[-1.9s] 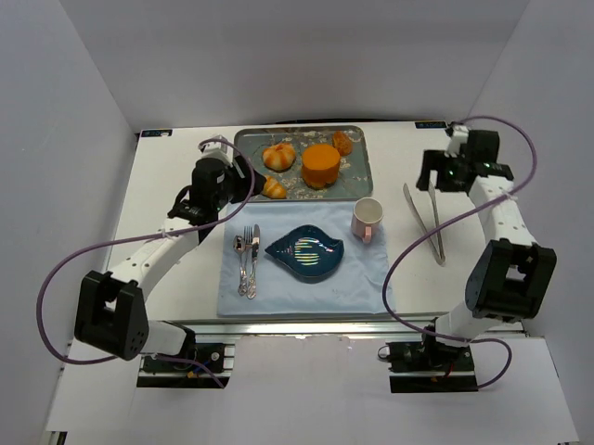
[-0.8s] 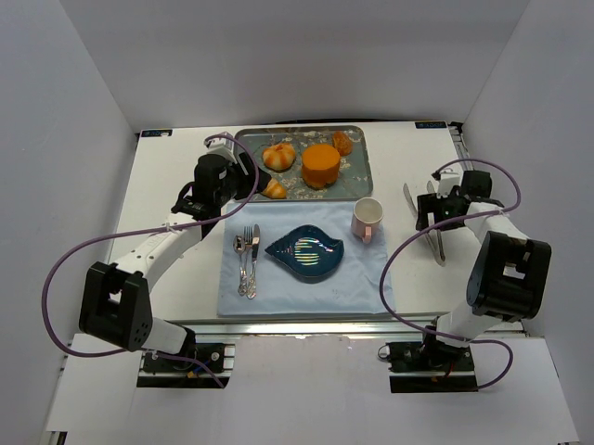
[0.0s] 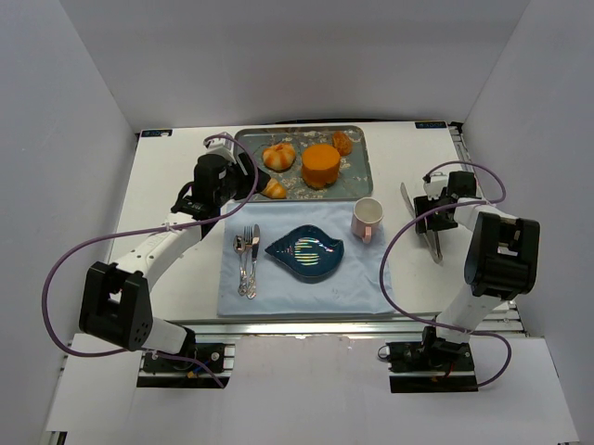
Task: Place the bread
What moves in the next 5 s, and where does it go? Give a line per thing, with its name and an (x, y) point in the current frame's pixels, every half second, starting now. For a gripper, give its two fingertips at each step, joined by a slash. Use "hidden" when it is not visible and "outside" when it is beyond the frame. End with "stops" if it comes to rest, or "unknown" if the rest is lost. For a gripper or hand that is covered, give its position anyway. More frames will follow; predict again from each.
metal tongs: (424, 221) (425, 207) (402, 174) (362, 149) (330, 153) (309, 156) (304, 158) (302, 161) stops
robot's left gripper: (249, 181)/(268, 175) (247, 180)/(266, 174) (245, 179)/(264, 174) (239, 180)/(259, 173) (231, 181)/(251, 173) (226, 183)/(247, 175) (222, 187)/(242, 178) stops
robot's right gripper: (417, 229)/(436, 226) (425, 227)/(429, 226) (407, 175)/(411, 173) (355, 155)/(360, 151) (324, 161)/(330, 154) (307, 170)/(313, 161) (308, 164)/(313, 154) (304, 172)/(309, 161) (304, 174)/(309, 163) (306, 177)/(311, 165) (306, 172)/(311, 159)

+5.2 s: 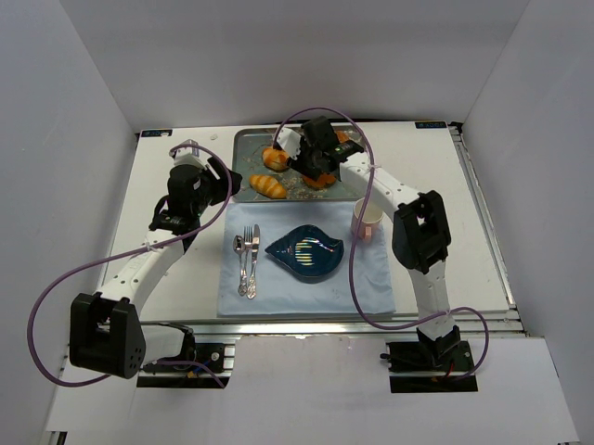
metal tongs: (301, 161) (299, 162) (298, 162) (296, 162) (297, 164) (301, 162) (310, 171) (331, 203) (347, 233) (355, 249) (357, 252)
round bread roll: (278, 157) (278, 157) (276, 156) (275, 155) (274, 156) (271, 155) (271, 165) (279, 195) (292, 227) (301, 244) (303, 249)
robot's right gripper: (306, 172)/(312, 159) (306, 175)/(312, 162) (306, 173)/(311, 161) (306, 173)/(309, 165) (306, 174)/(308, 169) (304, 170)/(307, 166) (311, 176)/(313, 171) (334, 207)/(336, 202) (351, 242)/(352, 237) (358, 254)/(359, 249) (360, 261)/(361, 249)

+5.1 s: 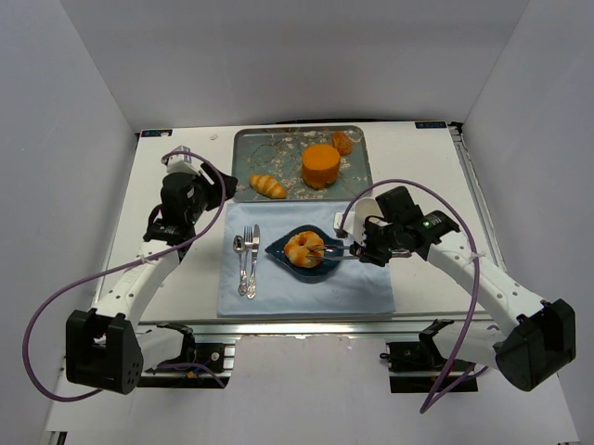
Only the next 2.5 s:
metal tongs: (357, 252) (354, 236) (366, 193) (421, 198) (423, 216) (422, 218)
robot's left gripper: (217, 187)/(235, 178) (219, 187)/(237, 178) (221, 187)/(237, 178) (226, 187)/(242, 179) (227, 188)/(243, 180) (232, 187)/(244, 181)
robot's right gripper: (360, 260)/(361, 249) (357, 254)/(359, 242) (361, 185)/(362, 183) (421, 210)/(423, 210) (417, 223)/(428, 222) (422, 199)/(449, 193)

